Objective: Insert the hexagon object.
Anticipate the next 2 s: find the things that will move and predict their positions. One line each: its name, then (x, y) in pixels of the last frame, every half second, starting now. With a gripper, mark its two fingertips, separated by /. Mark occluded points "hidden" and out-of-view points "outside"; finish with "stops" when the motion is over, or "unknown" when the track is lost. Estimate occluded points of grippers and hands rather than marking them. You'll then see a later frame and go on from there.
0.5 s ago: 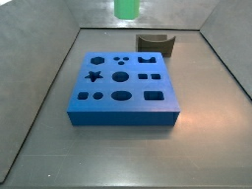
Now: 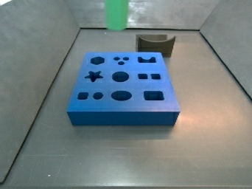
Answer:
green hexagonal peg: (117, 9) (96, 25) (90, 38) (93, 43) (98, 49)
robot gripper: outside (83, 16)/(105, 21) (79, 33)/(96, 37) (83, 37)/(99, 41) (90, 45)/(105, 49)

